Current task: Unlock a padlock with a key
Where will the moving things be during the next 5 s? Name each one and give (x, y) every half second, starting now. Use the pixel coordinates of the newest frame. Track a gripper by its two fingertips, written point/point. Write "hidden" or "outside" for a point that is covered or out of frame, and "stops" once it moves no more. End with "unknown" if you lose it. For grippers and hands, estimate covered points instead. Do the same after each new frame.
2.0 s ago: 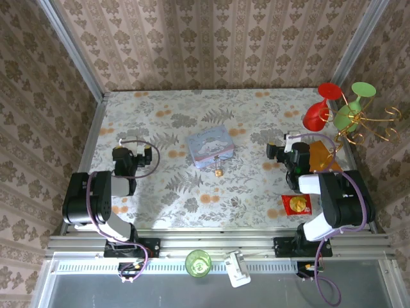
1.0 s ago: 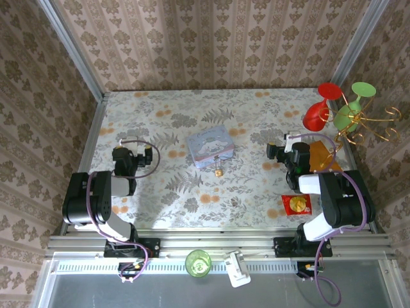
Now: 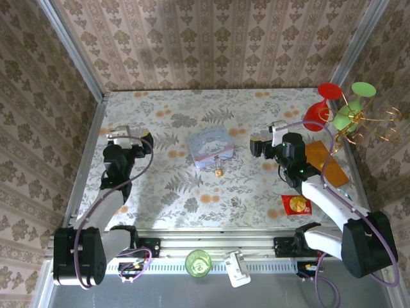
small silver key: (231, 213) (231, 213) (231, 213) (231, 213) (231, 213) (234, 210) (230, 198) (222, 183) (219, 181) (218, 180) (217, 176)
robot's left gripper: (123, 135)/(145, 131) (171, 152)/(190, 154) (191, 170)/(208, 173) (197, 174)/(213, 177) (195, 176)/(212, 179) (193, 178)/(210, 180) (203, 178)/(214, 177) (213, 172)/(219, 171) (216, 175)/(219, 175) (219, 174)/(219, 174) (220, 167)/(220, 167)
robot's right gripper: (254, 139)/(277, 134) (234, 170)/(254, 162) (228, 199)/(244, 189) (233, 207)/(240, 202) (232, 207)/(238, 204) (235, 203)/(235, 203) (235, 195)/(235, 195) (222, 182)/(222, 182) (219, 182)/(219, 182) (217, 183)/(221, 180) (220, 176)/(229, 166)

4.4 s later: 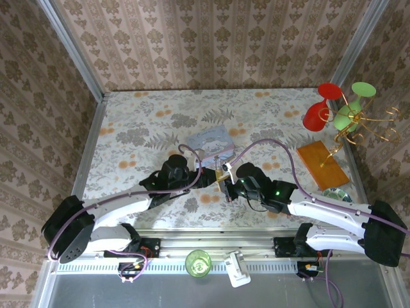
small silver key: (218, 181) (217, 177) (216, 173) (215, 169) (215, 168) (214, 168) (215, 170) stops
robot's left gripper: (219, 174)/(219, 174) (219, 168)/(219, 168) (218, 162)/(218, 162) (218, 160)/(218, 160) (217, 159)/(217, 159) (217, 159)/(217, 159) (216, 158)/(217, 160) (209, 158)/(214, 162) (212, 166)/(216, 171) (216, 167)/(217, 169) (215, 169)/(215, 169)
robot's right gripper: (219, 181)/(219, 181) (222, 175)/(234, 165) (218, 175)/(220, 169) (217, 171)/(217, 168) (217, 168)/(217, 167) (215, 170)/(216, 168) (216, 169)/(216, 169) (218, 178)/(218, 178) (217, 178)/(217, 178) (216, 177)/(216, 177) (214, 180)/(216, 175)

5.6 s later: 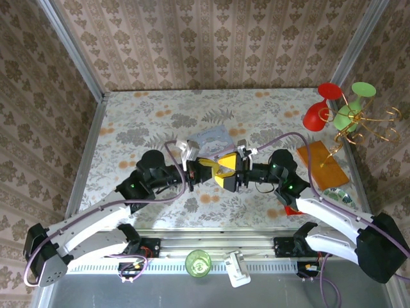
small silver key: (218, 170) (218, 167) (217, 168) (217, 169) (217, 170) (218, 170) (217, 168) (216, 167) (216, 167) (218, 168) (227, 171)
robot's left gripper: (218, 165)/(218, 165) (217, 160)/(217, 160) (217, 161)/(217, 161) (217, 162)/(217, 162) (217, 162)/(217, 162) (217, 161)/(217, 161) (217, 162)/(217, 162) (215, 162)/(215, 162) (216, 160)/(216, 160) (212, 154)/(218, 163) (197, 160)/(214, 162)
robot's right gripper: (215, 176)/(218, 161) (217, 174)/(217, 163) (215, 172)/(215, 169) (216, 171)/(216, 171) (218, 175)/(218, 171) (218, 176)/(219, 169) (217, 171)/(218, 163) (215, 170)/(215, 166) (215, 168)/(215, 167) (217, 169)/(217, 169) (229, 173)/(229, 173)

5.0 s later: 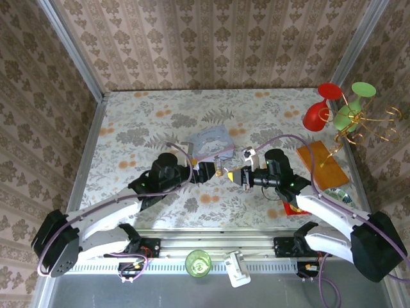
small silver key: (227, 171) (236, 174) (239, 176) (243, 177) (242, 177) (241, 177) (240, 177) (241, 177) (237, 176) (232, 174) (227, 172)
robot's left gripper: (197, 161)/(214, 163) (204, 171)/(221, 170) (212, 168)/(228, 168) (216, 168)/(228, 166) (217, 168)/(226, 167) (220, 167)/(227, 165) (220, 166)/(227, 164) (222, 165)/(228, 163) (224, 166)/(226, 165) stops
robot's right gripper: (229, 173)/(229, 173) (238, 176)/(238, 176) (242, 178)/(242, 178) (245, 177)/(245, 177) (245, 179)/(245, 179) (243, 179)/(243, 179) (242, 180)/(242, 180) (243, 179)/(243, 179) (242, 184)/(242, 184) (234, 173)/(234, 173) (229, 171)/(229, 171)

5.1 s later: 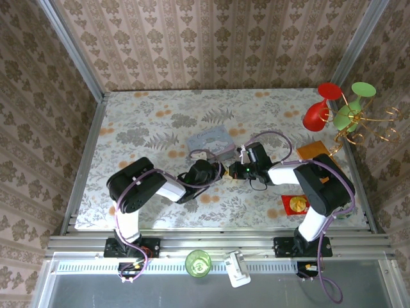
robot's left gripper: (223, 166)/(224, 165) (222, 166)/(224, 165) (222, 166)/(225, 164) (223, 166)/(226, 164) (227, 164)/(228, 163) (227, 164)/(228, 163) (226, 161)/(227, 160) (225, 160)/(226, 160) stops
robot's right gripper: (228, 171)/(228, 171) (227, 171)/(227, 171) (227, 171)/(227, 171) (228, 172)/(228, 172) (230, 172)/(230, 172) (235, 174)/(235, 174) (231, 182)/(231, 182) (229, 178)/(229, 178) (231, 175)/(231, 175) (229, 173)/(229, 173) (229, 172)/(229, 172)

